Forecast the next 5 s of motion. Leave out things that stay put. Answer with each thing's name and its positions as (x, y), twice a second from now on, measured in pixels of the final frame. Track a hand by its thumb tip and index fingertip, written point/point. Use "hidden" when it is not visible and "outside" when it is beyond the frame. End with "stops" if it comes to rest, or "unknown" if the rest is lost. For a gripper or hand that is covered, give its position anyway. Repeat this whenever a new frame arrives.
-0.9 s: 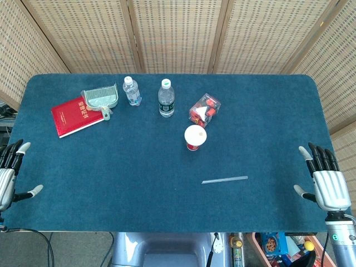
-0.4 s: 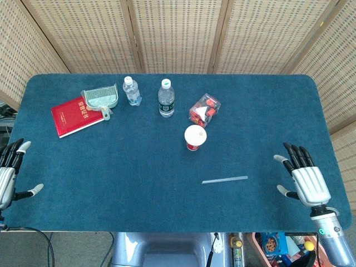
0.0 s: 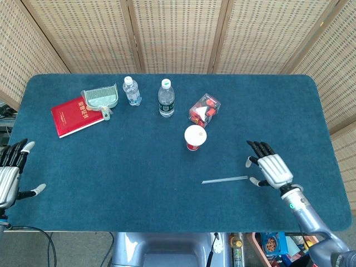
clear plastic straw: (225, 180) (225, 180) (225, 180) (224, 180) (223, 180) (230, 175) (254, 140) (235, 127) (221, 118) (214, 117) (211, 118)
right robot hand: (250, 178)/(247, 166) (241, 179)/(240, 171) (241, 182)/(240, 176) (238, 180)/(237, 175) (238, 177)/(237, 175) (245, 171)/(244, 168) (273, 137)/(271, 133) (245, 124)/(243, 120) (225, 116)/(222, 113) (217, 114)/(214, 113) (215, 114)/(211, 114)

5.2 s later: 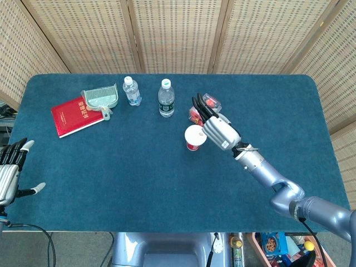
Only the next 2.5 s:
clear plastic straw: (210, 118) (205, 124) (202, 130) (199, 134) stops
right robot hand: (215, 113)/(210, 114) (210, 121)/(206, 119) (206, 127)/(204, 123) (203, 129)/(200, 124) (214, 126)/(204, 127) (225, 122)/(208, 117)

